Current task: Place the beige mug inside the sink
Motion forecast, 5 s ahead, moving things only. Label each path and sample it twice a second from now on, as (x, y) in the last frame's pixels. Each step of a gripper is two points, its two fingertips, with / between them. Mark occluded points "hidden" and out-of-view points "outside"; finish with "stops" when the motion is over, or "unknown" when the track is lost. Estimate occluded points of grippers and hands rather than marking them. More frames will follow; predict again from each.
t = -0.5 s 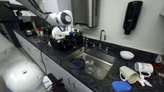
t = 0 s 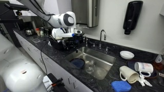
gripper: (77, 52)/(70, 52) (89, 57)/(81, 58) (95, 65)/(85, 65) (95, 64)/(85, 64) (101, 65)/(90, 65) (110, 65)/(100, 67) (116, 71)/(106, 74) (121, 74)/(110, 77) (123, 76)/(112, 78) (123, 78)/(116, 80) (120, 79)/(119, 79)

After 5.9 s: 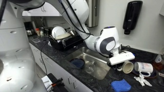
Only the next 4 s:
beige mug: (124, 65) (113, 58) (105, 56) (102, 62) (100, 68) (101, 70) stops
gripper: (118, 70)/(117, 70) (107, 61)/(106, 61) (99, 58)/(98, 59) (96, 65)/(95, 66) (95, 71)/(94, 71) (94, 72)/(92, 72) (99, 71)/(92, 71) (102, 69)/(93, 69) (101, 67)/(92, 68)

